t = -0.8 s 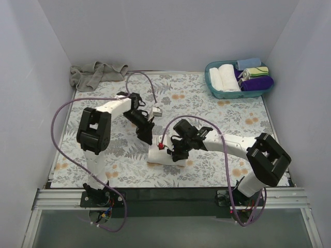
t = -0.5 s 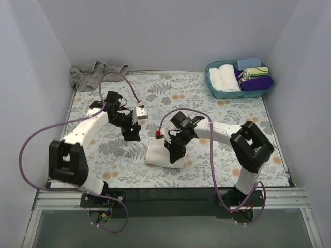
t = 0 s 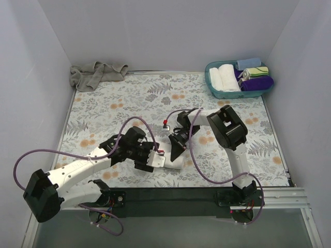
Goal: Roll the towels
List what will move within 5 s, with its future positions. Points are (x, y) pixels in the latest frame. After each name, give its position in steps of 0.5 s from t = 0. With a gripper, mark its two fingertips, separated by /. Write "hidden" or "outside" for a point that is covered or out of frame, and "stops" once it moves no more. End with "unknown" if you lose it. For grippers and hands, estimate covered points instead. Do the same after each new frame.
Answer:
white towel: (166, 156) (167, 159) (170, 159) (171, 156) (171, 155) (171, 155) (170, 151) (171, 150) stops
robot's left gripper: (155, 151)/(152, 165) (162, 155)/(160, 162) (165, 159)/(164, 163) (167, 156)/(167, 158) (167, 155)/(167, 156) (167, 154)/(167, 155) (163, 141)/(162, 147) (155, 128)/(155, 144) (161, 143)/(160, 150) (164, 145)/(164, 149) (165, 145)/(164, 147)
robot's right gripper: (171, 161)/(171, 161) (172, 162)/(172, 162) (182, 147)/(184, 143) (201, 143)/(203, 135) (189, 152)/(189, 139) (180, 160)/(178, 149) (177, 152)/(177, 148) (176, 150)/(177, 147) (176, 151)/(177, 148) (185, 148)/(189, 135) (179, 154)/(182, 137)

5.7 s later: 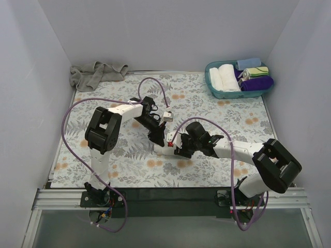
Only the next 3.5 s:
white towel: (173, 149) (197, 119) (221, 89) (239, 66) (235, 73) stops
robot's left gripper: (164, 142)/(164, 146) (147, 121)/(150, 132) (140, 95)/(149, 109) (132, 99)/(143, 112) (127, 102)/(139, 116) (127, 97)/(140, 109) (130, 104)/(141, 115) (122, 127)/(134, 140)
robot's right gripper: (179, 153)/(180, 144) (186, 150)/(188, 143) (209, 98)/(215, 95) (239, 71)/(246, 70) (236, 78)/(243, 78) (237, 66)/(255, 64) (220, 116)/(233, 110) (216, 145)/(227, 138)

